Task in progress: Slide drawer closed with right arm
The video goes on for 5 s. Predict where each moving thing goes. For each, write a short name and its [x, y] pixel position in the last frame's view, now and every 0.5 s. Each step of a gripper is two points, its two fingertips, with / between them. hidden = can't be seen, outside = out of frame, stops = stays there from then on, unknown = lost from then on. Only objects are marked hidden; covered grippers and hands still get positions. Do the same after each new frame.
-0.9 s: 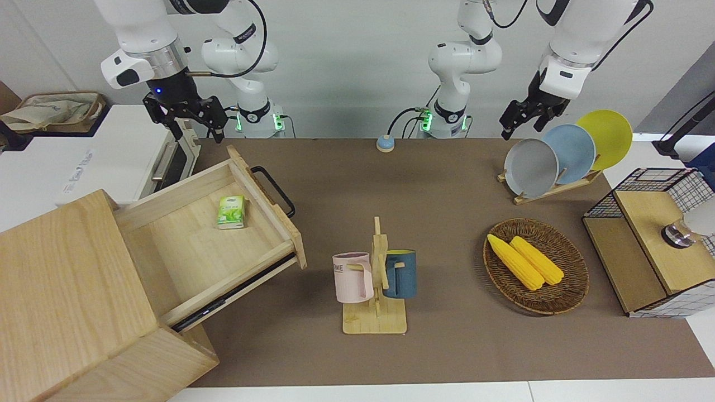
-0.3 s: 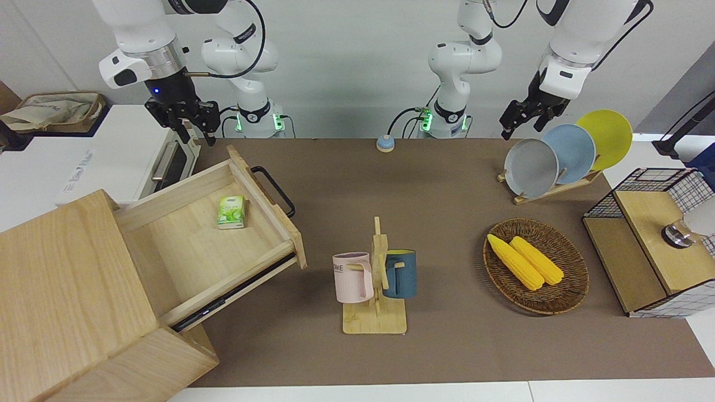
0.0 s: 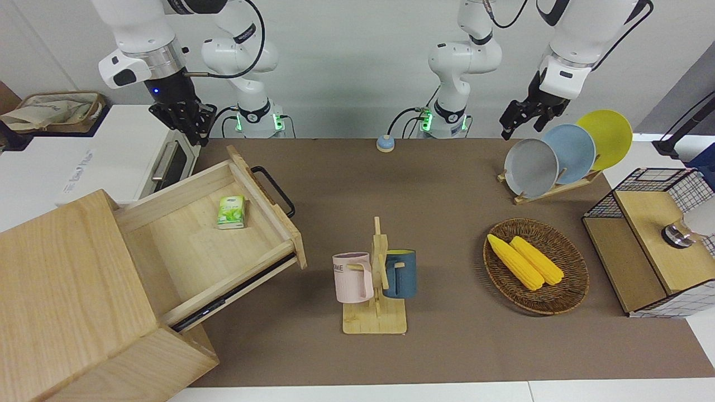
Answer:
wooden drawer with black handle: [204, 239] [204, 239] [204, 239] [204, 239] [204, 239] [204, 239] [202, 240] [187, 248] [172, 257] [154, 266] [128, 280]
small green box: [231, 212] [231, 212] [231, 212] [231, 212] [231, 212] [231, 212] [229, 213] [214, 221] [198, 228] [180, 237] [153, 251]
left gripper: [195, 144]/[204, 145] [201, 143]/[206, 144] [228, 140]/[232, 140] [267, 136]/[271, 135] [301, 150]/[306, 149] [305, 176]/[310, 174] [298, 190]/[303, 188] [279, 202]/[283, 200] [260, 215]/[264, 212] [239, 227]/[244, 223] [213, 239]/[218, 235]

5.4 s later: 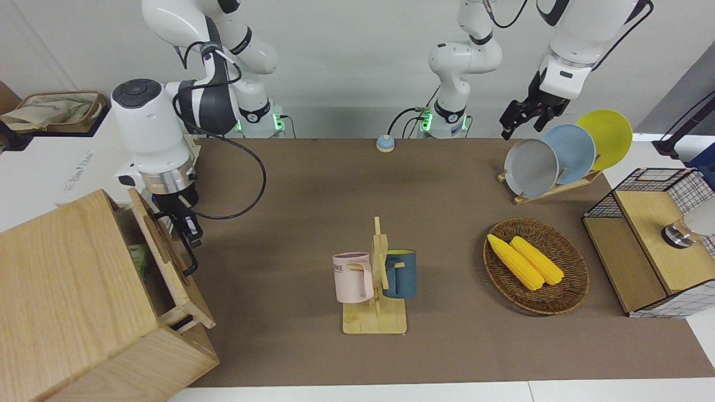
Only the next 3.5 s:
wooden drawer with black handle: [107, 291] [86, 304] stops
left gripper: [192, 248]/[198, 245] [169, 258]/[174, 255] [169, 258]/[174, 255] [196, 239]/[202, 236] [214, 197]/[219, 196] [209, 156]/[235, 157] [205, 134]/[244, 135] [204, 125]/[247, 125]

